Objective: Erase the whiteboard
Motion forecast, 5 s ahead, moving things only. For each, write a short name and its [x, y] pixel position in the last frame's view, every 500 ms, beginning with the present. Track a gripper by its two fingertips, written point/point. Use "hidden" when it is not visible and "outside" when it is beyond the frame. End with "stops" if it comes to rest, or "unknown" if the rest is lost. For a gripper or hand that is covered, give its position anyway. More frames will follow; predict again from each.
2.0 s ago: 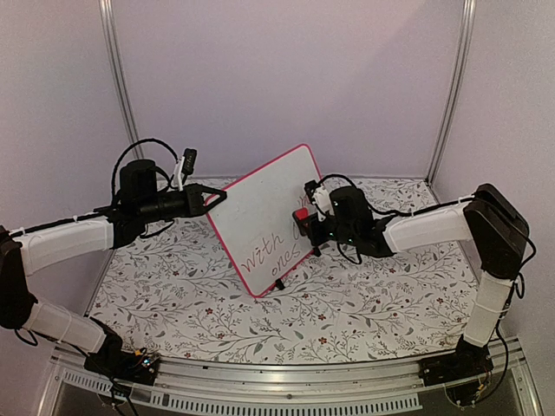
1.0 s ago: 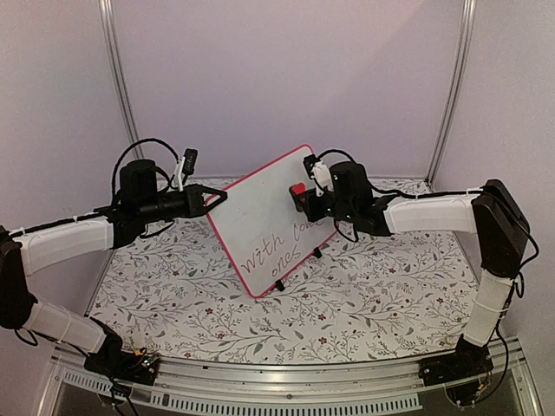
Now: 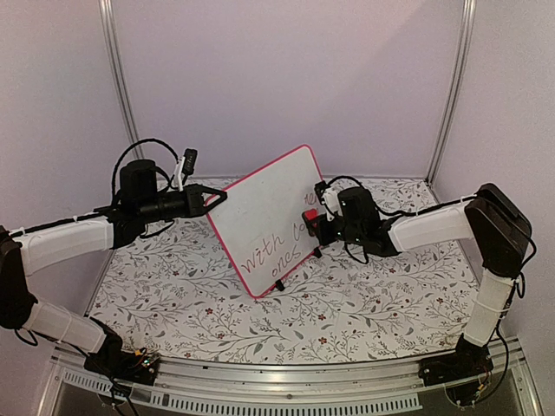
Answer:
red and black eraser: [311, 223] [306, 203] [311, 207] [316, 216] [313, 207] [310, 197] [316, 212] [315, 210] [317, 210] [319, 211] [318, 198]
robot's right gripper: [310, 223]/[316, 221] [304, 200]/[310, 198] [309, 205]/[316, 203] [314, 219]/[320, 217] [310, 204]/[316, 203] [308, 197]/[314, 195] [314, 213]/[320, 211] [313, 206]/[319, 204] [313, 197]/[319, 195] [318, 213]/[324, 212] [314, 192]/[320, 190]

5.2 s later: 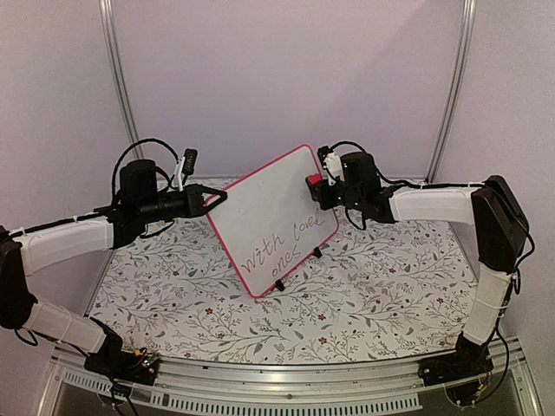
red and black eraser: [316, 187] [321, 205] [324, 211] [321, 203] [318, 193] [322, 202] [326, 208] [322, 196] [322, 195] [325, 203] [325, 201]
robot's right gripper: [313, 188]/[319, 186] [318, 206]/[324, 204] [322, 214]/[328, 212] [317, 199]/[324, 197] [315, 192]/[321, 190] [319, 204]/[326, 202] [324, 213]/[330, 211] [320, 197]/[327, 196] [318, 192]/[325, 190] [324, 208]/[330, 206] [323, 204]/[329, 203]

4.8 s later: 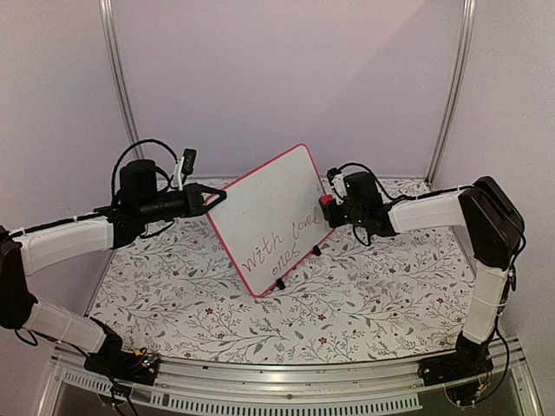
red and black eraser: [327, 208] [323, 193] [320, 183] [326, 195] [330, 208] [328, 200] [325, 189] [327, 199] [325, 198] [319, 192] [310, 190]
robot's right gripper: [324, 209]/[330, 207] [317, 184]/[323, 182] [318, 184]/[324, 183] [322, 197]/[328, 195] [327, 210]/[333, 209] [325, 202]/[331, 201] [321, 187]/[327, 186] [326, 207]/[332, 206] [322, 198]/[328, 197] [315, 184]/[321, 185] [305, 192]/[312, 192]

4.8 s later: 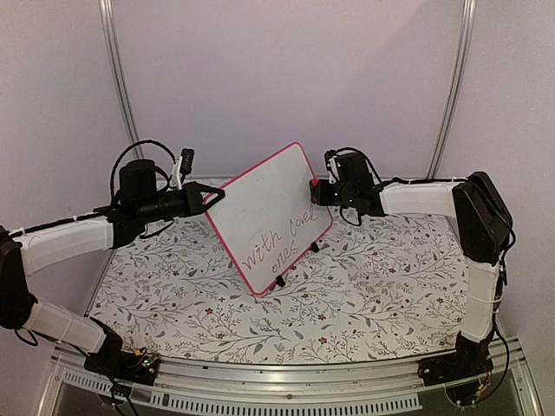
red and black eraser: [316, 192] [299, 187] [278, 191] [247, 211] [227, 236] [255, 218] [284, 199] [316, 194] [312, 199] [284, 211] [262, 229]
robot's right gripper: [311, 192]/[317, 192] [293, 188]/[300, 187] [272, 192]/[279, 190] [238, 218]/[245, 213] [224, 238]/[230, 232] [237, 224]/[243, 219] [284, 199]/[290, 196] [316, 194]/[322, 193] [308, 201]/[314, 199] [279, 214]/[286, 210] [253, 238]/[259, 232]

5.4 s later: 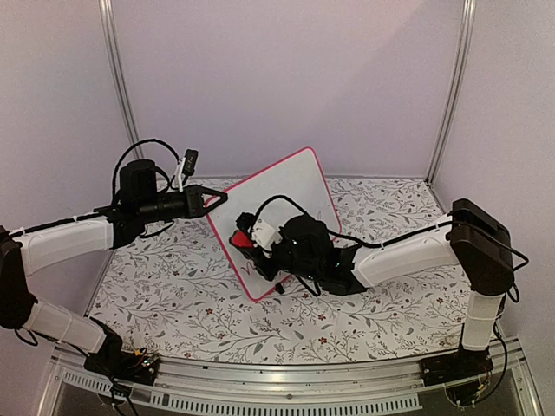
red and black eraser: [244, 245] [247, 257] [254, 276] [258, 279] [255, 277] [255, 277] [260, 285] [255, 280] [253, 278] [261, 286] [262, 275]
robot's right gripper: [241, 249]/[246, 242] [244, 258]/[249, 251] [256, 278]/[260, 271] [260, 280]/[265, 273] [251, 266]/[256, 259] [251, 274]/[256, 267] [259, 284]/[264, 277] [254, 280]/[258, 272] [241, 266]/[246, 258] [259, 286]/[264, 279] [263, 275]/[268, 269]

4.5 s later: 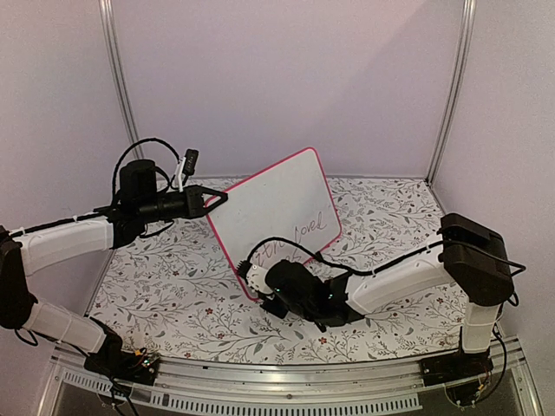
red and black eraser: [262, 287] [262, 274] [255, 255] [263, 263] [270, 271] [267, 269] [272, 271] [275, 267] [271, 254] [266, 242] [266, 239]
robot's right gripper: [260, 287]/[265, 279] [262, 274]/[268, 267] [256, 253]/[261, 246] [268, 265]/[274, 259] [271, 273]/[276, 267] [269, 271]/[275, 265] [267, 266]/[272, 260] [280, 271]/[285, 266] [269, 247]/[275, 241] [269, 246]/[275, 240] [265, 237]/[271, 231]

